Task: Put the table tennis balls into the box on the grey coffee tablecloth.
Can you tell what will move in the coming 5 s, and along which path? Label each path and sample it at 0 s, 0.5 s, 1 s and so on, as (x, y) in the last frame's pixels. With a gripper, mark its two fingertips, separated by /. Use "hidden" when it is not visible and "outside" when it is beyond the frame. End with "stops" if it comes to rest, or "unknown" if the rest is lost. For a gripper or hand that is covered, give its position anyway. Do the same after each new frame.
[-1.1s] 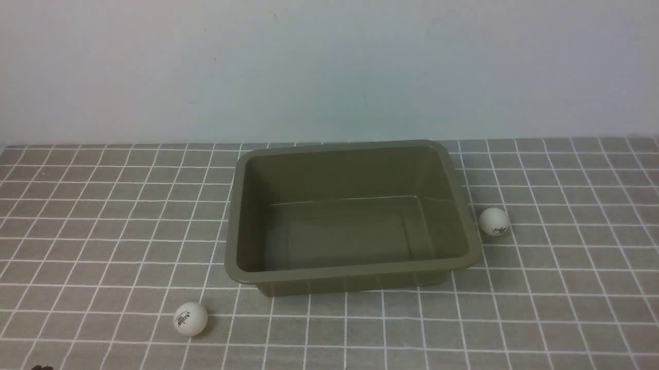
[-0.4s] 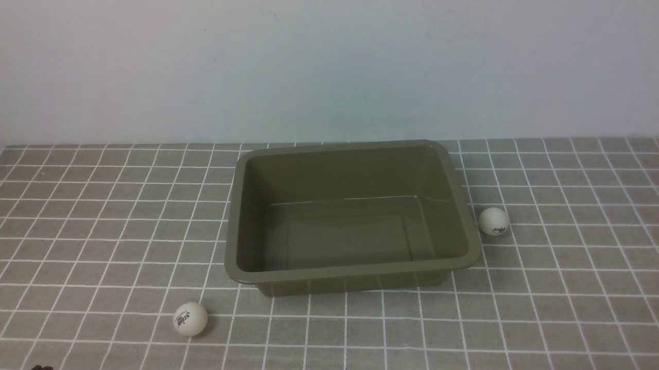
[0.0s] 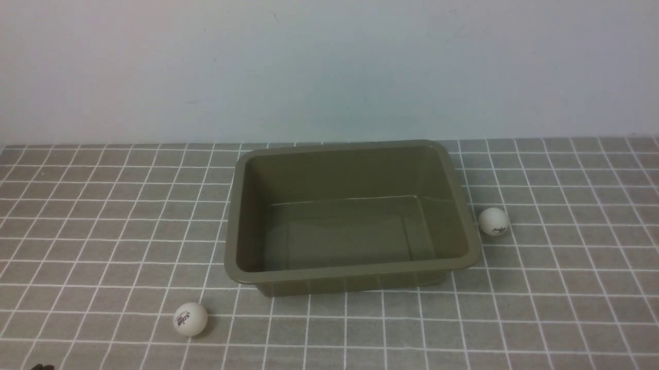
white table tennis ball: (189, 319) (189, 319) (189, 319) (189, 319) (189, 319) hidden (259, 207) (274, 249) (277, 244) stops
white table tennis ball: (494, 221) (494, 221) (494, 221) (494, 221) (494, 221) (494, 221) (494, 221) (494, 221) (453, 191) (391, 207) (368, 229)
robot's left gripper: outside outside (115, 330)/(115, 330) (143, 313)/(150, 313) (175, 308)/(216, 312) (182, 280)/(207, 282) (253, 198)/(277, 207) (234, 184)/(262, 191) (75, 140)/(75, 140) outside outside
robot's right gripper: outside outside outside outside (655, 221)/(656, 221) (646, 172)/(648, 172) (540, 179)/(571, 180) (480, 226)/(508, 225) (460, 155)/(487, 153) (414, 159)/(457, 149) outside

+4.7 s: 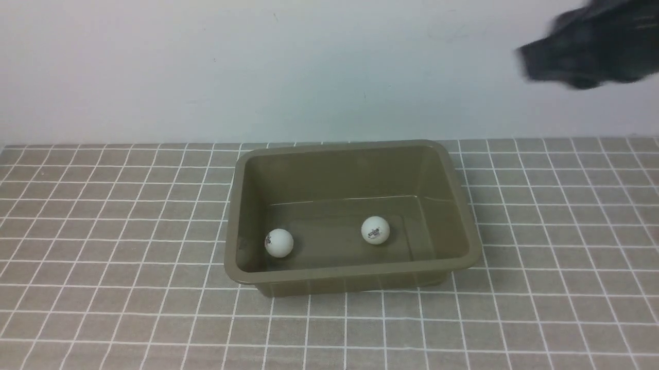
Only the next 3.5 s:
white table tennis ball: (375, 230) (362, 229) stops
robot's right gripper: (542, 61)/(550, 59) outside outside outside outside outside outside outside

